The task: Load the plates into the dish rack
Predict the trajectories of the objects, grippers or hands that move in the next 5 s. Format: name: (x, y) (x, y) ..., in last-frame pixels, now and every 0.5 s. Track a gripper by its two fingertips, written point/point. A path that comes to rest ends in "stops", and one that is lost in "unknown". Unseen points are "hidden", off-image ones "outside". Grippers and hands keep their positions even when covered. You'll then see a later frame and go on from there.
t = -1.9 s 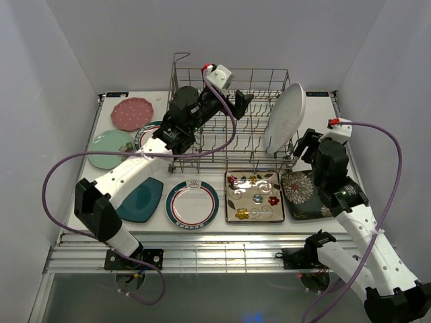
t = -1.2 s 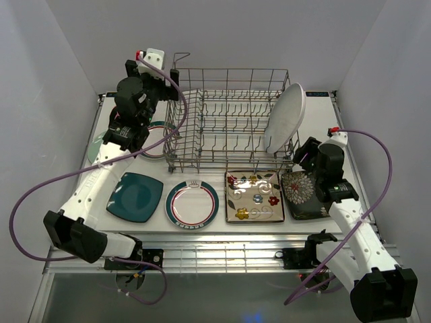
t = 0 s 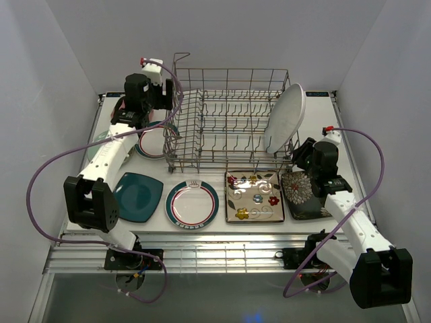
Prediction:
robot's left gripper: (150, 91)/(171, 95) (159, 97)/(172, 99) (169, 94)/(171, 95) (170, 92)/(172, 92) (169, 91)/(171, 91) (157, 93)/(177, 96) (146, 81)/(170, 83) (148, 89)/(171, 92) stops
robot's right gripper: (295, 151)/(301, 154) (297, 151)/(300, 152) (298, 149)/(300, 150) (298, 145)/(300, 146) (299, 140)/(301, 141) (303, 132)/(314, 137) (308, 141)/(324, 150) (316, 163)/(331, 181) (315, 184)/(327, 203) (305, 196)/(317, 216) (299, 193)/(308, 213)

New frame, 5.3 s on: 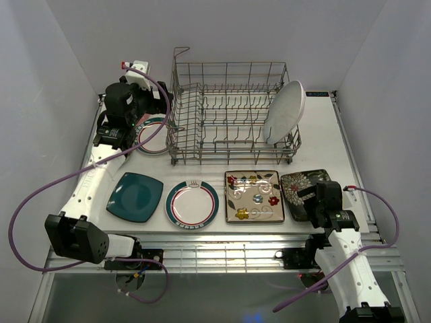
white oval plate: (284, 112) (284, 112) (284, 112) (284, 113) (284, 113) (284, 113) (284, 115) (284, 121) stops
black floral square plate: (310, 195) (310, 195) (310, 195) (310, 195) (310, 195) (310, 195) (310, 194) (310, 190) (308, 187) (311, 186) (314, 184)
robot's right gripper: (300, 194)/(309, 214) (307, 193)/(320, 212) (308, 197)/(323, 216) (305, 206)/(319, 227) (304, 205)/(316, 227) (300, 203)/(311, 225) (298, 199)/(308, 221) (301, 206)/(304, 215) (304, 207)/(305, 211) (317, 204)/(318, 206) (328, 199)/(328, 200)

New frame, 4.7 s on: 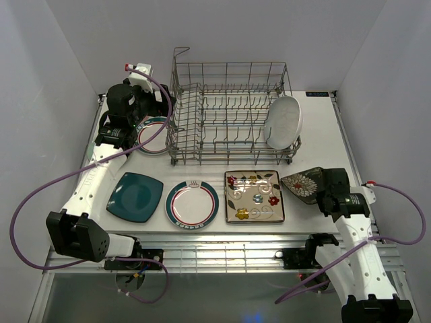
black floral square plate: (312, 186) (315, 183) (320, 178) (331, 167) (338, 158) (338, 145) (336, 125) (320, 109) (307, 94) (290, 80) (269, 73)
robot's right gripper: (322, 201)/(323, 202) (330, 198)/(330, 199) (337, 186)/(337, 187) (348, 176)/(348, 177) (358, 168)/(359, 169) (359, 154)/(360, 154) (364, 134)/(366, 134) (350, 112)/(351, 113) (337, 95)/(338, 95) (319, 76)/(320, 76) (291, 65)/(292, 65)

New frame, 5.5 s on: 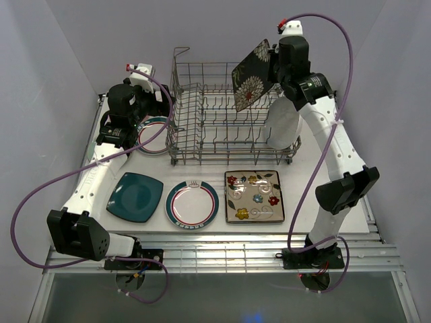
black floral square plate: (254, 75) (257, 69) (261, 68) (266, 69) (268, 70) (270, 72) (269, 75) (268, 78) (267, 80) (267, 86) (267, 86)
robot's right gripper: (273, 67)/(274, 67) (275, 57)/(276, 57) (275, 52)/(276, 52) (270, 57)/(271, 57) (271, 56)/(272, 56) (274, 62)/(274, 61) (274, 62)/(274, 62) (273, 66)/(273, 65) (272, 66)/(272, 66) (268, 75)/(268, 74) (271, 76)/(272, 76)

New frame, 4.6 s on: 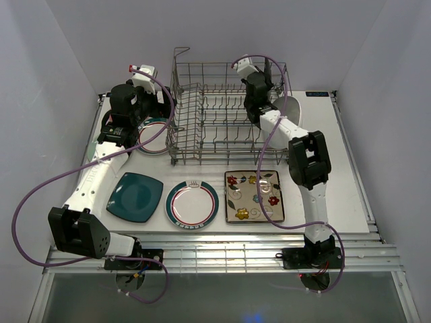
robot's right gripper: (268, 75)/(269, 75) (272, 76)/(273, 76) (273, 78)/(282, 76) (269, 71)/(281, 67) (263, 56)/(282, 53) (262, 81)/(288, 79) (270, 126)/(294, 126) (264, 165)/(284, 166) (268, 184)/(286, 187) (267, 195)/(286, 200) (269, 196)/(287, 202)

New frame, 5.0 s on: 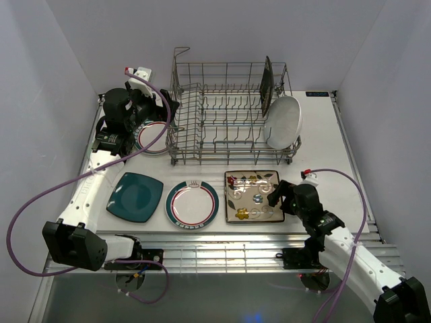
robot's left gripper: (156, 96)/(178, 103) (157, 97)/(179, 104) (157, 97)/(179, 104) (156, 97)/(178, 104) (156, 97)/(178, 103) (156, 97)/(178, 103) (156, 97)/(178, 103) (155, 96)/(177, 103) (169, 106)/(186, 121) (192, 166)/(198, 187) (212, 178)/(217, 198)
robot's right gripper: (269, 196)/(287, 202) (270, 192)/(283, 198) (269, 197)/(276, 200) (271, 197)/(272, 197) (273, 200)/(274, 200) (275, 196)/(276, 196) (279, 194)/(280, 194) (280, 194)/(280, 194) (280, 192)/(280, 192) stops

